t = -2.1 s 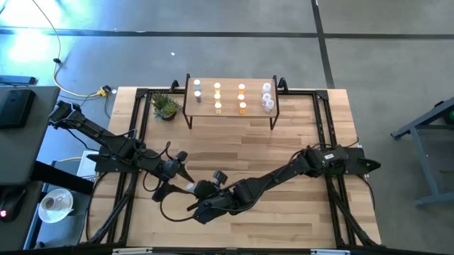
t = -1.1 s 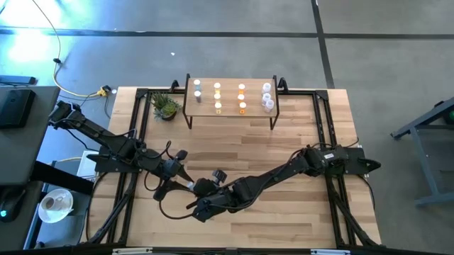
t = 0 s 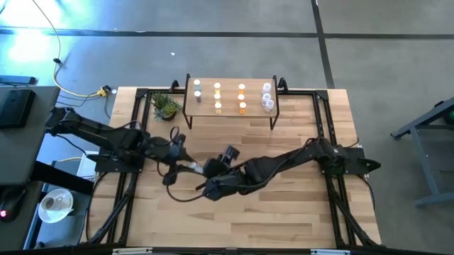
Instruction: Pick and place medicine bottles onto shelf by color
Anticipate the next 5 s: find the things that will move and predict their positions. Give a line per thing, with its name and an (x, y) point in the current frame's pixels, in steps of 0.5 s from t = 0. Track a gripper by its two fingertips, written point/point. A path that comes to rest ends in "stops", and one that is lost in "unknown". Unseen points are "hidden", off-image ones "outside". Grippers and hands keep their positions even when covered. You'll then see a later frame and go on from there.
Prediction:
blue bottle with white cap: (196, 168) (189, 126) (186, 103) (194, 102) hidden hidden hidden hidden hidden (197, 106) (197, 106)
robot's left gripper: (196, 166)/(195, 171) (192, 122)/(193, 128) (184, 100)/(187, 105) (193, 103)/(194, 108) (196, 104)/(198, 109) (196, 103)/(198, 108) (196, 103)/(198, 108) (196, 102)/(199, 109) (197, 97)/(200, 104) (193, 87)/(196, 96) (186, 104)/(189, 113)
robot's right gripper: (205, 172)/(210, 163) (221, 143)/(226, 135) (237, 125)/(242, 117) (243, 119)/(247, 110) (246, 116)/(250, 107) (246, 116)/(250, 107) (246, 116)/(250, 107) (246, 116)/(250, 107) (246, 116)/(250, 107) (250, 111)/(254, 101) (264, 121)/(269, 113)

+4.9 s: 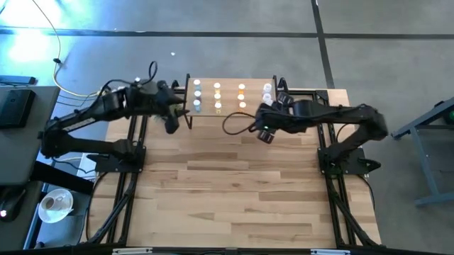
robot's left gripper: (187, 101)/(190, 110) (185, 121)/(187, 129) (184, 131)/(185, 139) (180, 133)/(180, 141) (175, 133)/(175, 141) (179, 141)/(178, 149) stops
robot's right gripper: (263, 117)/(268, 109) (274, 125)/(279, 118) (275, 135)/(278, 128) (281, 135)/(284, 129) (287, 135)/(290, 128) (282, 145)/(283, 138) (282, 150)/(282, 142) stops

